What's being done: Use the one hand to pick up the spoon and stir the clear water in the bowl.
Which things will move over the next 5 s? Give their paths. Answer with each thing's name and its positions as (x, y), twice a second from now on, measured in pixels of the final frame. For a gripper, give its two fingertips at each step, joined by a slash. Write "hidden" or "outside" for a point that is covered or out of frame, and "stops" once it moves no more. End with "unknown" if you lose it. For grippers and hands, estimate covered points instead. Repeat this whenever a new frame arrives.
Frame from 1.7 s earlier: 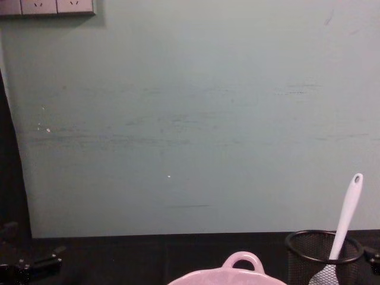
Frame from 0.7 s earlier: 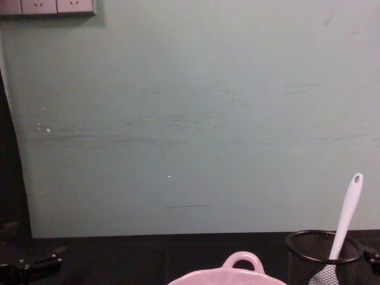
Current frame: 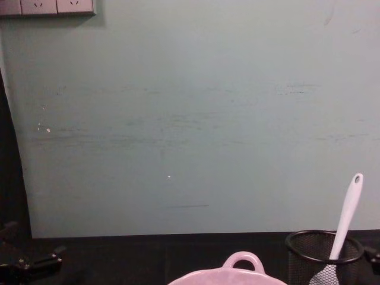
white spatula spoon: (338, 241) (338, 241) (338, 241) (338, 241) (337, 240) (336, 239) (338, 228) (340, 207) (339, 164) (337, 159) (337, 160)
robot's right gripper: (370, 253)/outside outside outside (345, 188)/(368, 211) (330, 184)/(349, 207) (330, 188)/(341, 200) (344, 177)/(347, 180) (347, 140)/(350, 141) (337, 97)/(340, 97) (333, 93)/(337, 92) (334, 94)/(337, 93)

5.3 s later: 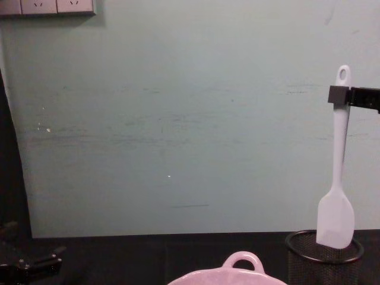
white spatula spoon: (337, 160) (301, 158) (245, 198) (228, 226) (213, 232) (213, 231) (230, 228) (217, 232) (204, 235) (224, 231) (250, 229)
robot's right gripper: (334, 94)/(337, 94) (296, 89)/(300, 88) (236, 133)/(240, 131) (218, 173)/(222, 171) (202, 184)/(207, 181) (200, 180)/(205, 179) (243, 174)/(247, 173) (230, 190)/(235, 187) (198, 189)/(202, 187) (214, 181)/(219, 180) (247, 174)/(251, 173)

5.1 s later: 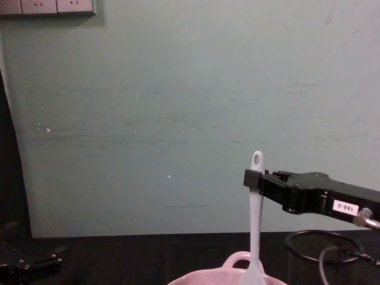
white spatula spoon: (255, 229) (227, 243) (201, 242) (236, 235) (256, 235) (226, 236) (195, 237) (241, 228) (240, 233) (203, 234) (223, 231)
robot's right gripper: (248, 176)/(252, 175) (216, 202)/(220, 199) (190, 201)/(195, 199) (226, 185)/(230, 183) (242, 187)/(246, 184) (200, 196)/(204, 193) (187, 190)/(192, 188) (233, 175)/(237, 173) (229, 185)/(233, 182) (187, 188)/(192, 185) (201, 181)/(206, 179)

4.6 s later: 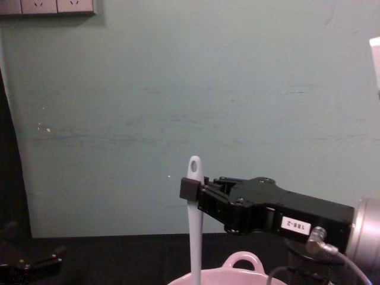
white spatula spoon: (196, 234) (229, 231) (247, 232) (225, 240) (204, 240) (223, 233) (241, 235) (208, 241) (197, 240) (214, 237) (236, 236)
robot's right gripper: (185, 186)/(190, 184) (212, 178)/(216, 176) (244, 178)/(248, 175) (212, 202)/(216, 198) (179, 197)/(184, 194) (213, 182)/(218, 180) (235, 183)/(239, 180) (194, 205)/(198, 201) (181, 194)/(186, 192) (228, 182)/(233, 181) (246, 180)/(250, 179)

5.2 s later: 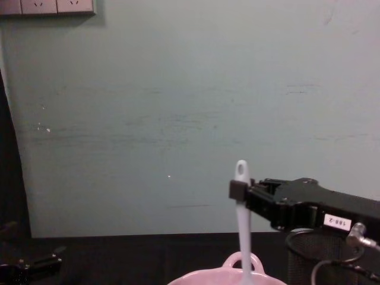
white spatula spoon: (245, 235) (230, 231) (216, 227) (250, 192) (286, 152) (316, 162) (320, 194) (325, 227) (330, 235) (335, 239) (335, 239)
robot's right gripper: (234, 188)/(238, 185) (194, 204)/(199, 200) (208, 172)/(212, 169) (245, 121)/(249, 120) (282, 86)/(285, 86) (310, 100)/(314, 100) (318, 142)/(322, 142) (326, 170)/(329, 171) (326, 181)/(336, 186) (327, 192)/(349, 201) (355, 200)/outside

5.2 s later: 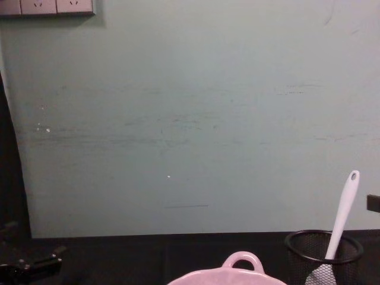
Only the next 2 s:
robot's right gripper: (371, 202)/outside (373, 233)/outside (372, 241)/outside stops

